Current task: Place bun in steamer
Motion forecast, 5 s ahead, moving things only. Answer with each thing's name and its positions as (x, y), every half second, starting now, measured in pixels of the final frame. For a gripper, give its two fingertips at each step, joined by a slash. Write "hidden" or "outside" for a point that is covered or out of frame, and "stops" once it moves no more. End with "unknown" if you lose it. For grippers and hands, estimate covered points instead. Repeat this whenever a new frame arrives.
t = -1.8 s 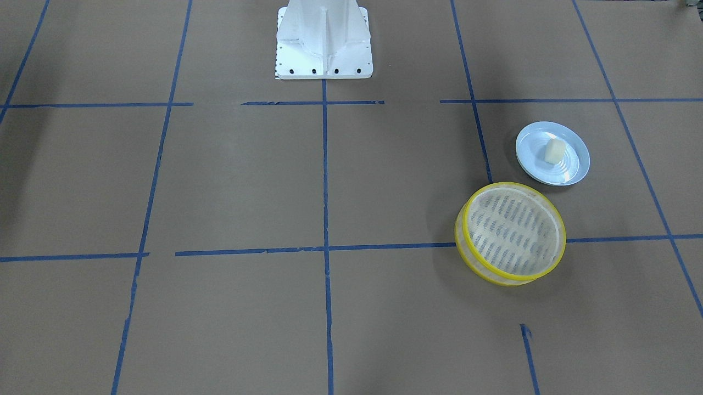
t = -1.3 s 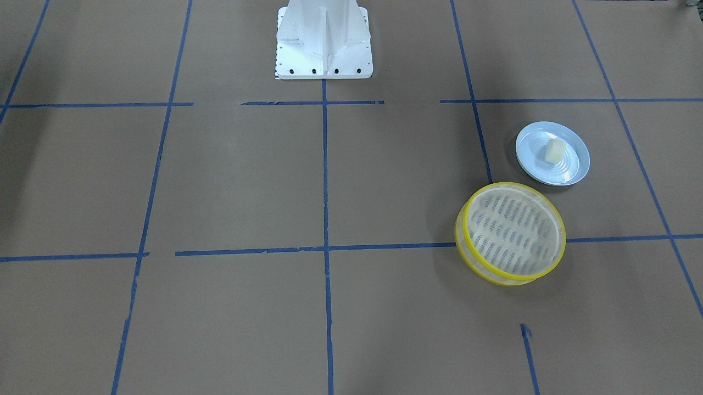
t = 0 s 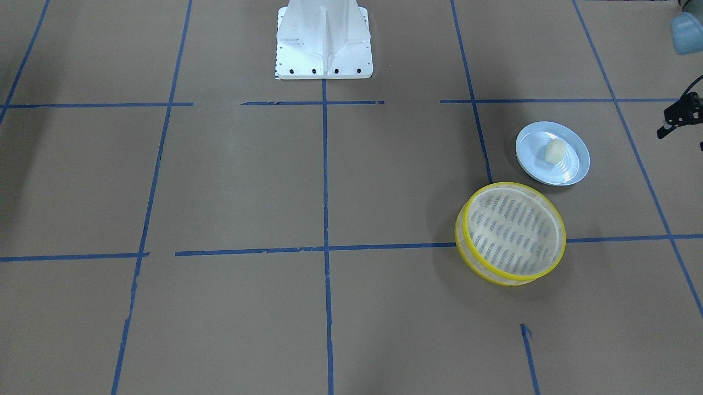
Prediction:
robot's left gripper: (699, 147)/(659, 136) (621, 156)/(585, 148) (593, 146)/(557, 141) (586, 146)/(550, 141) (583, 146)/(548, 141) (579, 147)/(545, 142) (574, 151)/(543, 148) (568, 153)/(542, 150) (563, 154)/(544, 152) (557, 154)/(546, 152) (554, 154)/(544, 152)

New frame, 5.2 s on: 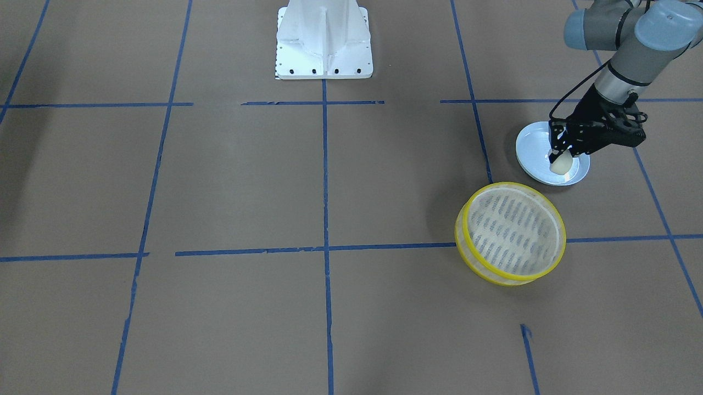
white bun: (561, 163) (536, 204) (519, 231) (515, 231) stops
robot's left gripper: (561, 163)/(551, 161) (551, 208)/(541, 207) (516, 230)/(506, 230) (515, 229)/(503, 230) (518, 227)/(504, 229) (526, 224)/(503, 226) (543, 211)/(505, 212) (622, 191)/(580, 187) outside/(687, 144) outside outside

